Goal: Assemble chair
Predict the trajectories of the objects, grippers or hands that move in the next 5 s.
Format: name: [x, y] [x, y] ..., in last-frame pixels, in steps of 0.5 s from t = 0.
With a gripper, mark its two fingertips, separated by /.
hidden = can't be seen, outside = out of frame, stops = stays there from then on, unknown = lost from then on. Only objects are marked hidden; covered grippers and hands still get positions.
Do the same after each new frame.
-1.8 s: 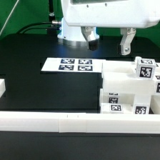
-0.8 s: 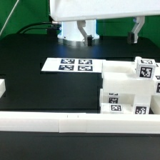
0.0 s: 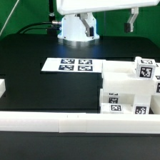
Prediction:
white cube nut with markers: hidden hidden hidden hidden hidden hidden hidden hidden hidden [116, 66] [120, 47]
gripper: [94, 35]/[125, 32] [104, 48]/[130, 46] [108, 48]/[134, 45] [113, 52]/[137, 49] [116, 56]/[136, 50] [112, 61]/[128, 55] [108, 74]/[123, 68] [113, 78]/[128, 72] [116, 77]/[123, 74] [113, 73]/[120, 70] [113, 49]/[122, 46]

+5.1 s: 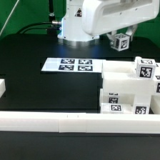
white cube nut with markers: [120, 42] [129, 41] [142, 40] [141, 45] [140, 48] [140, 53] [140, 56] stops
gripper: [117, 45]/[125, 42] [124, 44]/[134, 41] [137, 43]/[147, 41] [136, 48]/[146, 45] [135, 53]/[145, 50] [135, 58]/[145, 55] [133, 60]/[143, 57] [133, 60]/[143, 57] [133, 60]/[144, 58] [132, 59]/[145, 59] [129, 59]/[142, 60]

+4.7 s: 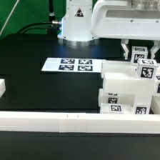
gripper: [132, 59]/[146, 59] [130, 59]/[143, 61] [132, 58]/[143, 61] [131, 58]/[140, 62] [126, 56]/[150, 63] [126, 57]/[158, 60] [121, 60]/[153, 58] [125, 61]/[151, 58] [132, 60]/[144, 59] [132, 59]/[145, 60] [133, 58]/[145, 60]

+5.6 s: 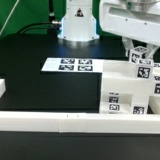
white cube nut with markers: [139, 56] [139, 56] [141, 57] [142, 57] [140, 58] [139, 57] [139, 57] [139, 57] [140, 57] [142, 57] [146, 56]
white chair assembly: [134, 86] [134, 86] [134, 85] [133, 85] [133, 85] [133, 86] [133, 86] [132, 85] [132, 85] [132, 85] [130, 84]
gripper: [133, 58]/[144, 61] [134, 57]/[142, 62] [138, 57]/[142, 61] [141, 57]/[142, 62] [135, 54]/[148, 64] [127, 54]/[152, 62] [125, 56]/[155, 60] [133, 58]/[146, 59] [135, 58]/[147, 61] [137, 57]/[145, 61] [145, 57]/[148, 62]

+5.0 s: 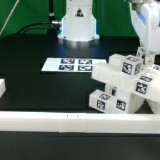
white cube nut with markers: [146, 56] [148, 56] stops
white chair assembly: [130, 84] [132, 82] [134, 80] [136, 78] stops
gripper: [145, 57]/[148, 62] [150, 57]/[150, 62] [152, 56]/[151, 63] [146, 55]/[157, 66] [140, 56]/outside [137, 53]/outside [135, 56]/outside [137, 58]/outside [141, 59]/outside [145, 58]/[156, 55] [143, 56]/[156, 56]

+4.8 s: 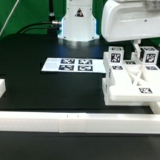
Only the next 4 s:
white cube nut with markers: [149, 56] [150, 55] [150, 56] [150, 54] [149, 54] [147, 53] [144, 53] [136, 54] [136, 54]
white chair assembly: [136, 78] [137, 78] [137, 78] [138, 76] [136, 76] [130, 74] [123, 74] [119, 77] [119, 77]
gripper: [143, 57]/[155, 56] [143, 56]/[157, 57] [144, 55]/[157, 58] [145, 54]/[154, 57] [146, 53]/[152, 57] [143, 51]/[143, 56] [145, 51]/[144, 56] [148, 47]/[147, 57] [150, 47]/[150, 57]

